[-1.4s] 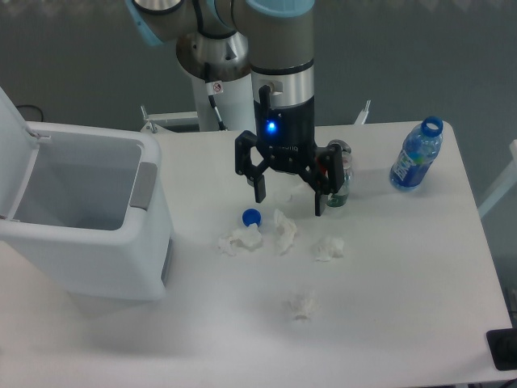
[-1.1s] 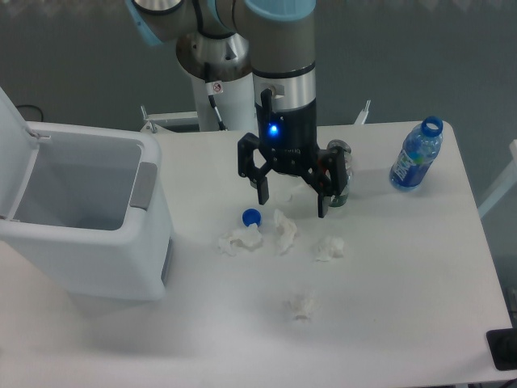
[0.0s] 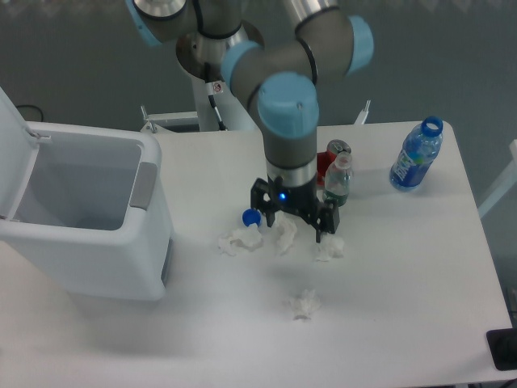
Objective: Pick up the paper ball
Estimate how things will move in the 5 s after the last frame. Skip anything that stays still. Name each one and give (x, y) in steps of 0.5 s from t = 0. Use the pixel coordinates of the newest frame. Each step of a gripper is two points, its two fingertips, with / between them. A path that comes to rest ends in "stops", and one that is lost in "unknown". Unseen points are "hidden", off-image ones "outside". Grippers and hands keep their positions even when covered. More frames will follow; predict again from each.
crumpled white paper ball: (303, 305) (303, 305) (303, 305) (303, 305) (303, 305) (303, 305) (302, 305) (300, 303) (302, 303) (300, 299) (280, 286)
gripper: (317, 237)/(273, 222) (325, 263)/(282, 247) (328, 275)/(285, 260) (327, 292)/(287, 272) (326, 303)/(287, 281) (322, 305)/(284, 284) (315, 305)/(287, 289) (306, 301)/(295, 294) (305, 296)/(302, 294) (306, 293)/(306, 293) (279, 279)/(279, 279)

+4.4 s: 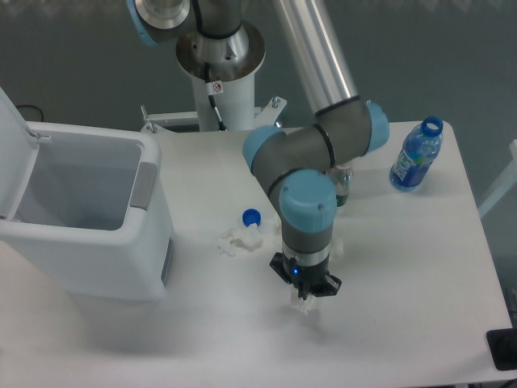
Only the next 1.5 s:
crumpled white paper ball: (304, 301) (288, 291) (254, 270) (246, 256)
gripper: (305, 295)/(305, 295) (286, 283)/(286, 283) (249, 254)/(249, 254) (244, 243)/(244, 243)

